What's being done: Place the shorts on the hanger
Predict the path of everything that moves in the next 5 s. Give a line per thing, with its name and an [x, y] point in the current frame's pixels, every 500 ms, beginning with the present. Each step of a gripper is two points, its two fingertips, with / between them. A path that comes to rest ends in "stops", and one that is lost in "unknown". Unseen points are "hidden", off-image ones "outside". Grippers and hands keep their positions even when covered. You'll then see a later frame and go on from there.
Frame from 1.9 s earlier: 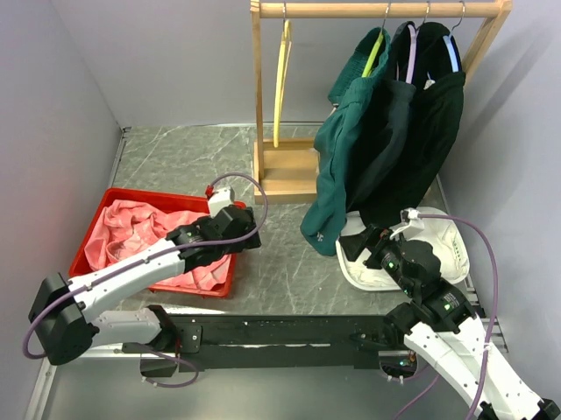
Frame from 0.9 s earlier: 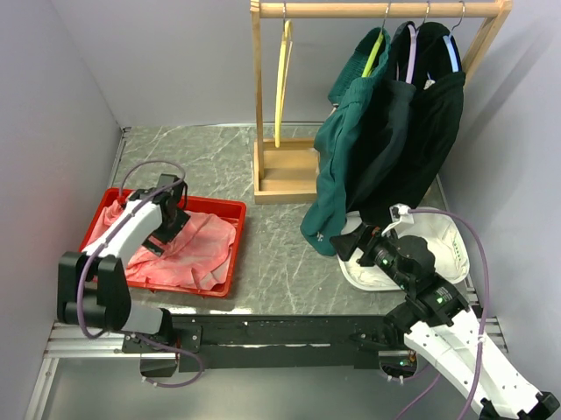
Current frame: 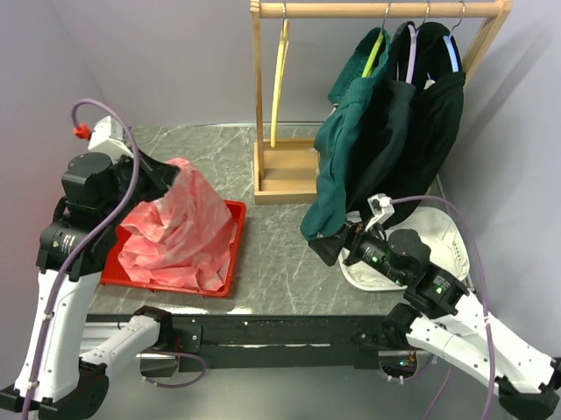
pink shorts: [177, 228] [206, 252] [209, 253] [210, 253] [209, 253] [209, 253] [209, 253] [209, 253] [210, 252] [211, 251] [215, 248]
robot's left gripper: [178, 168]/[178, 168] [256, 225]/[259, 225] [225, 230]/[249, 226] [182, 221]/[203, 214] [192, 218]/[212, 213] [193, 224]/[211, 219] [200, 224]/[200, 224] [197, 224]/[197, 224] [196, 231]/[196, 231] [196, 232]/[196, 232] [194, 215]/[194, 215]
robot's right gripper: [309, 240]/[330, 235] [288, 240]/[310, 234] [273, 250]/[296, 248] [285, 248]/[306, 251] [284, 254]/[302, 258] [284, 255]/[297, 258] [281, 251]/[301, 256] [276, 246]/[299, 252] [280, 243]/[303, 249] [285, 255]/[289, 255] [299, 237]/[299, 237]

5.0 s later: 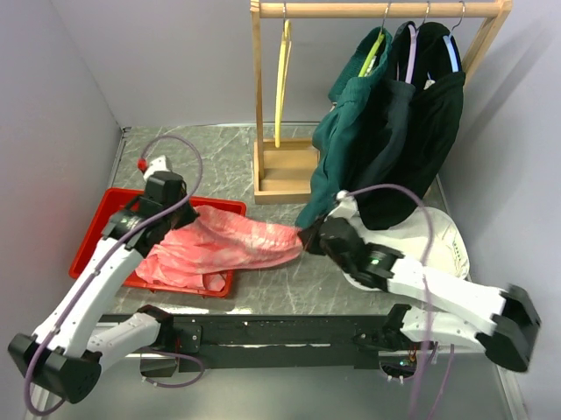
pink shorts: [215, 248] [258, 208] [337, 224] [331, 239] [331, 240] [331, 240] [329, 231] [325, 199] [301, 258] [298, 262] [298, 262]
robot's left gripper: [193, 212]/[193, 212] [185, 121]/[185, 121] [217, 138]/[220, 137] [263, 244]/[273, 244] [277, 236]/[288, 234] [294, 245]/[304, 243] [280, 195]/[280, 195] [246, 142]/[246, 142] [239, 228]/[239, 228] [226, 192]/[251, 186] [246, 104]/[275, 102]
robot's right gripper: [301, 233]/[301, 233] [349, 148]/[349, 148] [369, 140]/[369, 140] [350, 162]/[350, 162] [350, 163]/[350, 163] [353, 165]/[353, 165] [382, 158]/[382, 158] [437, 134]/[437, 134] [347, 227]/[347, 227] [337, 230]/[338, 230] [335, 232]/[335, 232]

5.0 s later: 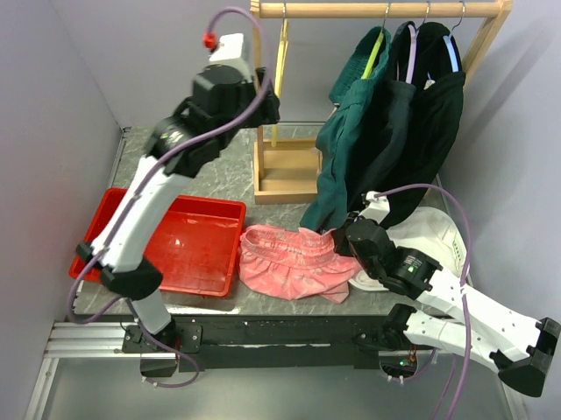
yellow hanger: [280, 81] [282, 81] [285, 81] [275, 81] [267, 87] [260, 135] [255, 195] [257, 236] [263, 250] [269, 244] [288, 244]
robot's left gripper: [248, 103]/[277, 101] [261, 95]/[286, 97] [277, 95]/[280, 96] [270, 87]/[273, 88] [262, 105]/[265, 106] [248, 156]/[251, 157] [222, 222]/[224, 223] [221, 259]/[222, 260] [229, 266]/[230, 268] [232, 260]/[234, 262] [255, 255]/[256, 257]
robot's right gripper: [335, 232]/[335, 232] [333, 233]/[333, 233] [329, 234]/[329, 234] [330, 234]/[330, 234] [331, 232]/[331, 232] [333, 231]/[333, 231] [344, 229]/[344, 229] [358, 224]/[358, 224] [356, 225]/[356, 225] [345, 222]/[345, 222] [351, 220]/[351, 220]

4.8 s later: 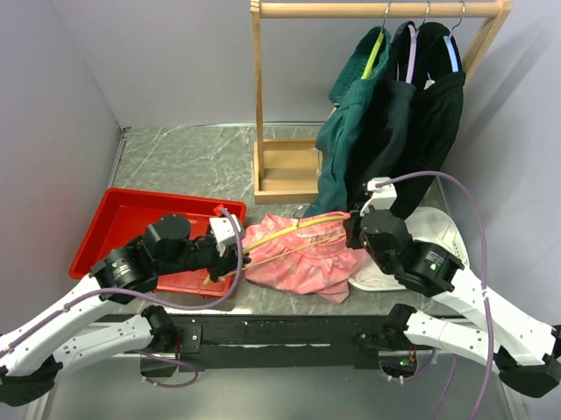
pink shorts: [304, 255] [309, 259] [310, 257] [315, 256] [317, 256] [321, 257] [322, 260] stops
yellow hanger: [285, 242] [294, 248] [299, 245] [300, 242] [310, 235] [326, 237] [336, 243] [342, 248] [343, 248] stops
robot's left gripper: [250, 257]/[251, 259] [255, 260]/[256, 262] [258, 260]/[259, 262] [260, 255]/[261, 257] [270, 250]/[271, 252] [288, 251]/[289, 253] [297, 256]/[298, 259] [299, 263]/[300, 265] [300, 262]/[301, 264] [303, 261]/[304, 263] [304, 260]/[305, 262]
robot's right gripper: [345, 221]/[345, 221] [364, 223]/[364, 223] [351, 215]/[351, 215] [367, 218]/[367, 218] [365, 219]/[365, 219] [363, 223]/[363, 223] [355, 232]/[359, 233] [346, 224]/[357, 225] [347, 223]/[363, 224] [335, 234]/[351, 233] [341, 226]/[351, 227]

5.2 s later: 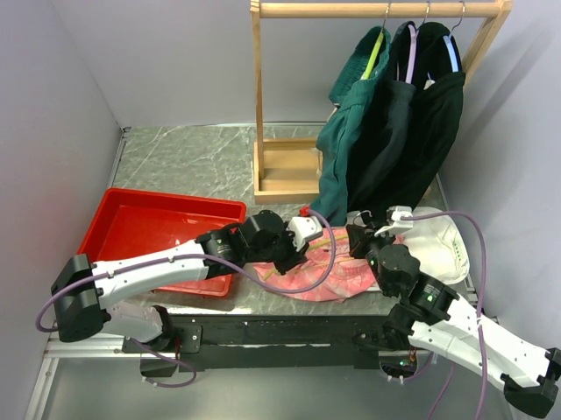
yellow hanger: [348, 247] [350, 246] [350, 246] [350, 246] [350, 246] [350, 246] [352, 243] [356, 238] [353, 232] [349, 230] [346, 227]
robot's left gripper: [305, 257]/[306, 260] [301, 238]/[315, 252] [260, 198]/[273, 196] [285, 207]/[292, 206] [287, 228]/[303, 226] [285, 239]/[288, 238] [282, 236]/[282, 236] [280, 239]/[280, 239] [269, 239]/[269, 239] [261, 237]/[261, 237] [255, 236]/[255, 236]
robot's right gripper: [349, 226]/[349, 226] [351, 224]/[351, 224] [353, 225]/[353, 225] [353, 225]/[353, 225] [354, 225]/[354, 225] [354, 225]/[354, 225] [359, 222]/[359, 222] [365, 215]/[365, 215] [364, 211]/[364, 211] [361, 209]/[361, 209] [359, 207]/[359, 207]

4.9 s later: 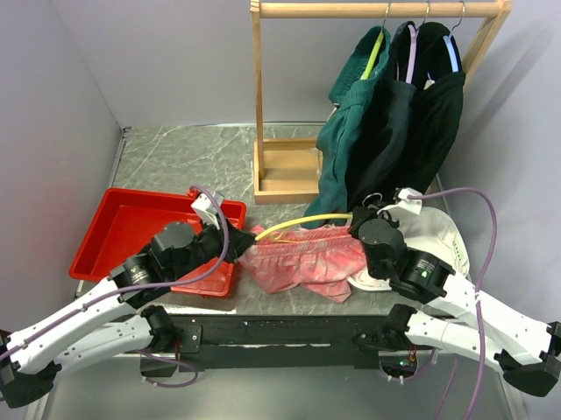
pink shorts: [315, 260] [313, 260] [311, 260] [315, 256] [322, 245] [322, 243] [320, 244] [318, 247] [316, 251] stops
yellow hanger: [346, 228] [343, 227] [340, 227] [342, 226] [344, 217] [336, 209] [333, 207] [332, 210] [331, 212] stops
robot's left gripper: [256, 236]/[256, 236] [247, 234]/[247, 234] [244, 229]/[244, 229] [258, 220]/[258, 220] [283, 201]/[283, 201] [287, 187]/[288, 187] [265, 179]/[298, 180] [234, 189]/[266, 199] [250, 229]/[269, 250] [273, 247]/[277, 251] [276, 250]/[278, 252]
robot's right gripper: [359, 207]/[359, 207] [356, 206]/[356, 206] [352, 206]/[352, 206] [356, 206]/[356, 206] [361, 196]/[361, 196] [349, 185]/[349, 185] [341, 174]/[341, 174] [338, 175]/[338, 175] [328, 184]/[328, 184] [327, 185]/[327, 185] [321, 190]/[334, 186]

